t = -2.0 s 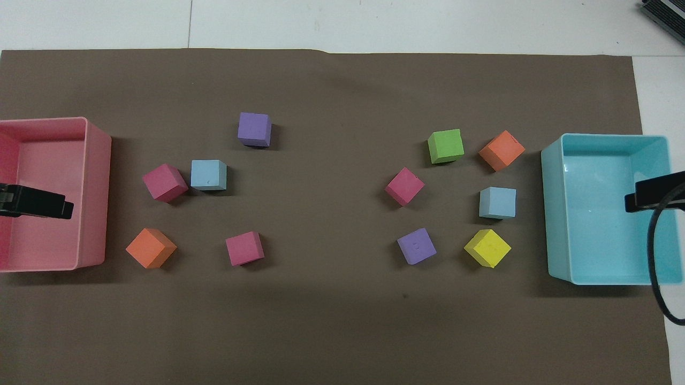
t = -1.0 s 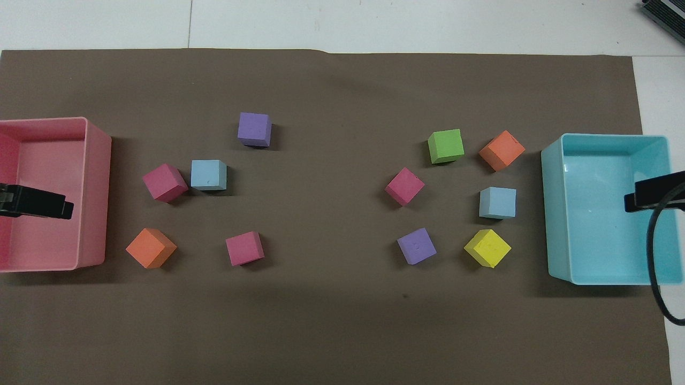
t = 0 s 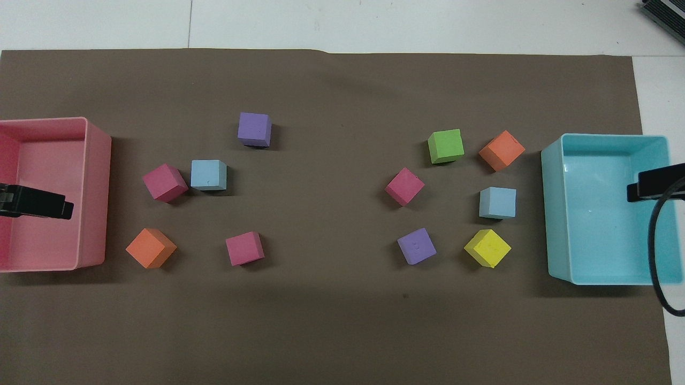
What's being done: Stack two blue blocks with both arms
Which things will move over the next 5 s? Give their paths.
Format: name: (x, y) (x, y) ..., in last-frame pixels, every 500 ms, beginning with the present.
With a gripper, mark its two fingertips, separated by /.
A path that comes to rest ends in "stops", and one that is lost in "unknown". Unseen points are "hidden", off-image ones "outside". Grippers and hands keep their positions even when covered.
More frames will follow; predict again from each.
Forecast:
robot's right gripper: outside/(633, 193) outside/(639, 193) outside/(640, 194) outside/(640, 194) outside/(640, 194) outside/(639, 195) outside/(626, 186) (640, 179)/(582, 174) (588, 180)/(539, 176) (556, 180)/(513, 175) (530, 189)/(490, 184)

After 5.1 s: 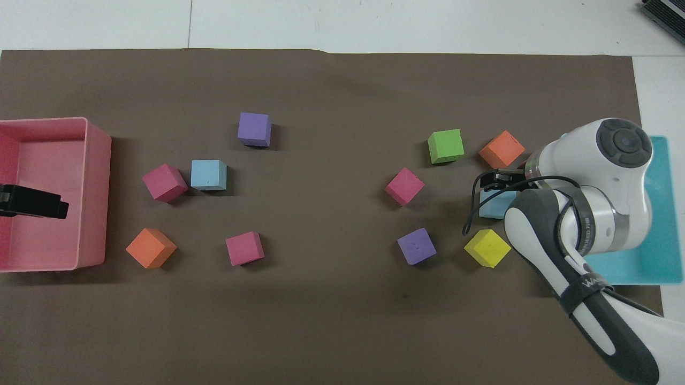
light blue block: (498, 203) (498, 203) (498, 203) (498, 203) (501, 199) (502, 192) (483, 185) (436, 188) hidden hidden hidden
robot's right gripper: (530, 191)/(490, 186) (525, 196)/(487, 192) (524, 202)/(486, 198) (523, 204)/(485, 200) (515, 203)/(492, 201) (521, 191)/(497, 188) (504, 182)/(478, 181) (442, 189)/(416, 189) (364, 206)/(340, 207) (349, 215)/(326, 216) (344, 215)/(322, 217)

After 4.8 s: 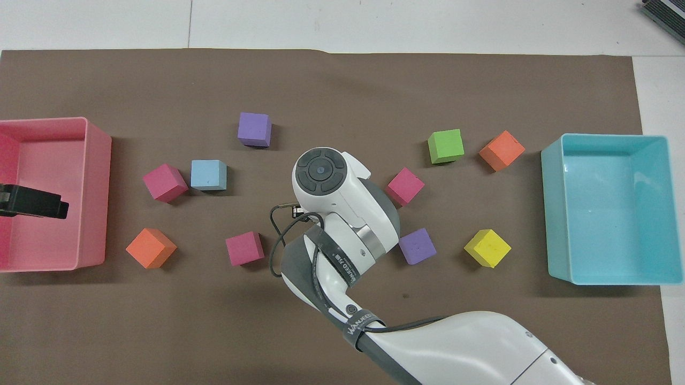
robot's left gripper: (59, 210)/outside (59, 210)/outside (58, 211)/outside (78, 185)/(16, 181) (119, 155)/(64, 152) (175, 147)/(128, 145) (208, 157)/(168, 157) (219, 161)/(181, 161) (226, 169)/(189, 168) (221, 170)/(188, 169) (215, 165)/(191, 164)
robot's right gripper: (344, 215)/(323, 217) (344, 216)/(323, 217) (347, 214)/(316, 216) (354, 203)/(320, 202) (362, 199)/(358, 199) (366, 206)/(365, 206) (359, 217)/(358, 217) (355, 221)/(355, 221) (354, 222)/(354, 222) stops

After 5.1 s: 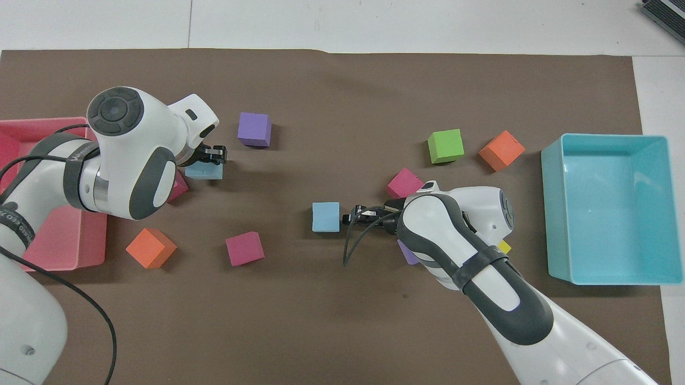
light blue block: (204, 165) (241, 168) (286, 187) (310, 201) (321, 209) (324, 213) stops
robot's left gripper: (215, 160)/(190, 158) (249, 161)/(221, 158) (300, 181)/(272, 179) (320, 193)/(293, 192) (329, 199)/(303, 196) (334, 203)/(308, 200) (336, 208)/(310, 205) stops

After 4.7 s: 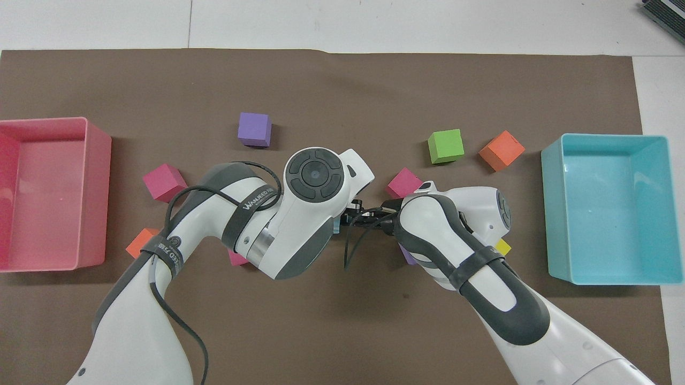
robot's left gripper: (337, 209)/(311, 206) (337, 209)/(311, 206) (335, 210)/(309, 207) (336, 209)/(310, 206) (335, 210)/(310, 207) (336, 210)/(311, 207) (343, 209)/(303, 205) (345, 200)/(303, 197) (321, 172)/(275, 172) (250, 168)/(197, 165) (166, 174)/(111, 165)
robot's right gripper: (347, 221)/(347, 221) (347, 221)/(347, 221) (347, 221)/(347, 221) (347, 221)/(347, 221) (347, 221)/(346, 221) (347, 221)/(346, 221) (347, 220)/(347, 220) (347, 220)/(346, 220) (348, 216)/(348, 216) (370, 206)/(370, 206) (422, 192)/(407, 189)

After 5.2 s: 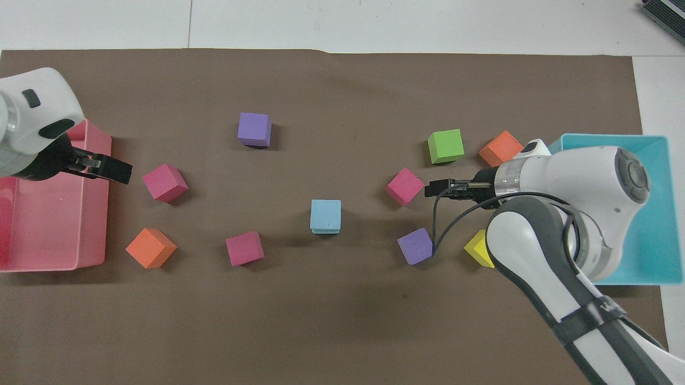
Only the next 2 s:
robot's left gripper: (131, 176)/(76, 165) (85, 180)/(25, 168) (71, 189)/(8, 176) (69, 200)/(8, 190) (62, 210)/outside
robot's right gripper: (455, 194)/(428, 191) (566, 173)/(519, 176) (639, 174)/(579, 172) outside/(630, 185) outside/(630, 197)

